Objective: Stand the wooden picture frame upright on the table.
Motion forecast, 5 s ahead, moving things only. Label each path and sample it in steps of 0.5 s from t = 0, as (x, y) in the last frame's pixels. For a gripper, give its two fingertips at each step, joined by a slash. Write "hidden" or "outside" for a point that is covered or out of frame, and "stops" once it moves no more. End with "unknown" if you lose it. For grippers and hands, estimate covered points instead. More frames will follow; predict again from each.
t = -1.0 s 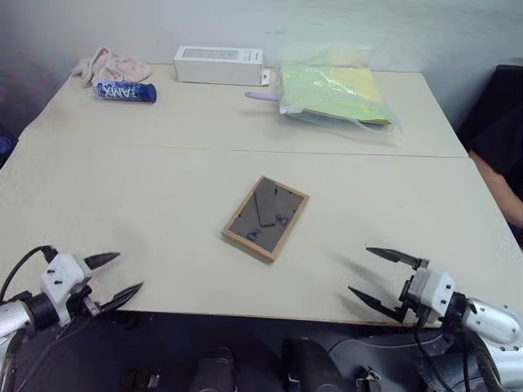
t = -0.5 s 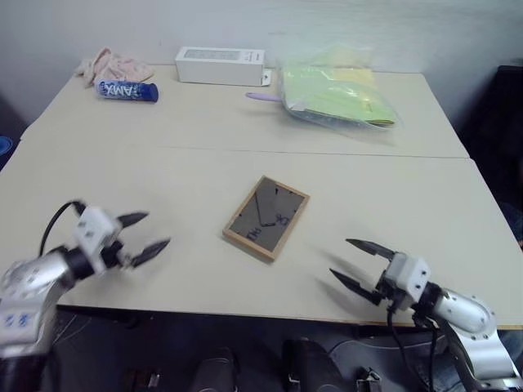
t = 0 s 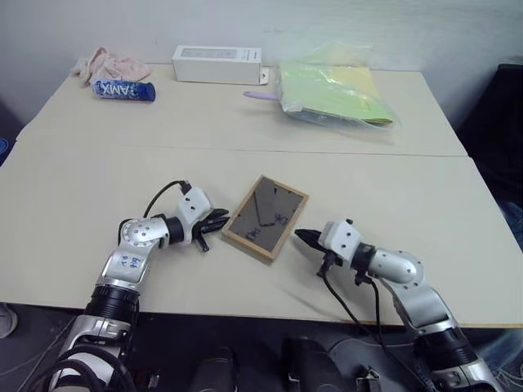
wooden picture frame: (266, 218) (268, 222) (269, 223) (268, 222) (269, 220) (248, 201) (269, 216) (268, 216) (254, 222) (255, 226) (263, 215)
left gripper: (229, 212)/(230, 218) (223, 231)/(228, 237) (232, 245)/(236, 246) (250, 243)/(257, 239) (256, 245)/(260, 243) (240, 234)/(244, 231) (251, 250)/(255, 248) (250, 249)/(253, 246) (235, 252)/(238, 249) (235, 253)/(238, 250) (227, 239)/(233, 244)
right gripper: (294, 230)/(294, 233) (300, 228)/(300, 231) (299, 232)/(299, 234) (297, 235)/(297, 238) (299, 235)/(299, 238) (310, 210)/(304, 227) (268, 190)/(259, 230) (279, 206)/(271, 251) (307, 187)/(300, 230) (289, 192)/(283, 219) (285, 201)/(281, 215)

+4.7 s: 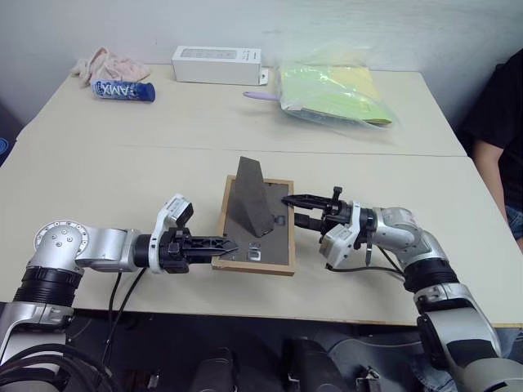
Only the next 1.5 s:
wooden picture frame: (257, 224) (267, 209) (278, 194) (288, 185)
left gripper: (235, 251)/(239, 247) (221, 231)/(229, 242) (207, 212)/(220, 237) (197, 197)/(213, 233)
right gripper: (281, 199)/(278, 215) (288, 202)/(283, 214) (294, 205)/(289, 214) (297, 210)/(292, 216)

